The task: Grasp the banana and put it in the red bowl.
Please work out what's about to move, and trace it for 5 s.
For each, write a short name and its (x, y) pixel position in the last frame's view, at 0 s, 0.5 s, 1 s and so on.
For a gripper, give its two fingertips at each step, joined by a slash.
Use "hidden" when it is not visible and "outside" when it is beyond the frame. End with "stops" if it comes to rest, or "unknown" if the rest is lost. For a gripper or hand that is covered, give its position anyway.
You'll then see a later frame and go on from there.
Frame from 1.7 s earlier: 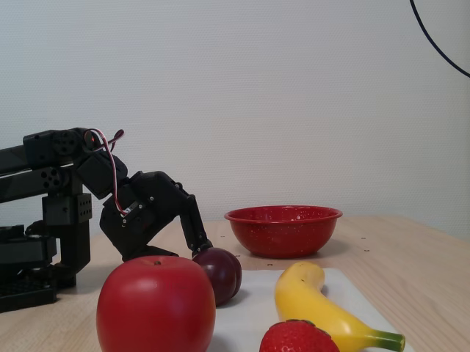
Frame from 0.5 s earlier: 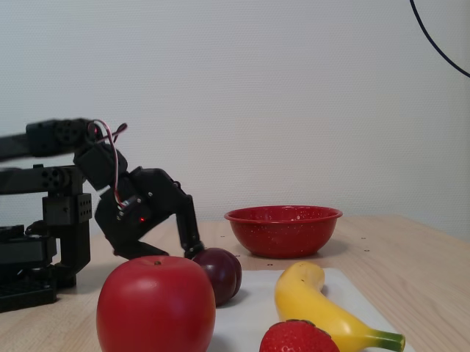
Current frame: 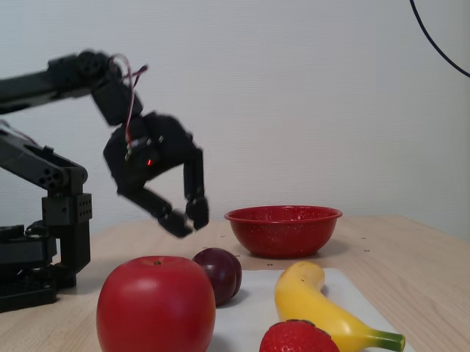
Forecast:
yellow banana: (322, 309) (322, 309) (322, 309) (322, 309) (322, 309) (322, 309) (322, 309) (322, 309) (325, 310) (313, 309) (300, 278)
black robot gripper: (187, 235)/(201, 227) (208, 214)/(223, 208) (228, 202)/(244, 198) (236, 230)/(270, 225) (226, 258)/(314, 246) (220, 280)/(334, 266) (234, 297)/(340, 287) (250, 306)/(338, 298) (266, 309)/(333, 303) (261, 307)/(324, 302) (252, 281)/(314, 271)

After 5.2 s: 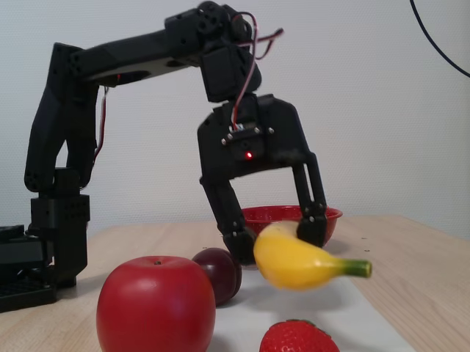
yellow banana: (295, 257) (290, 158) (291, 152) (289, 156) (285, 178) (280, 200) (277, 213) stops
black robot gripper: (250, 264)/(310, 251) (249, 189)/(300, 160) (251, 177)/(291, 151) (253, 174)/(284, 151) (253, 183)/(281, 162) (253, 192)/(277, 174) (250, 193)/(270, 177) (242, 181)/(258, 167) (234, 168)/(246, 157) (240, 197)/(249, 186) (249, 225)/(256, 213)

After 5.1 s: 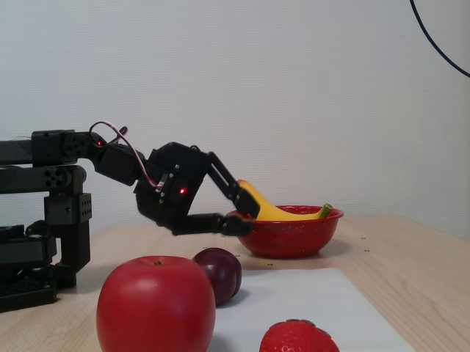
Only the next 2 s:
black robot gripper: (251, 230)/(257, 218) (211, 271)/(221, 261) (202, 280)/(213, 269) stops

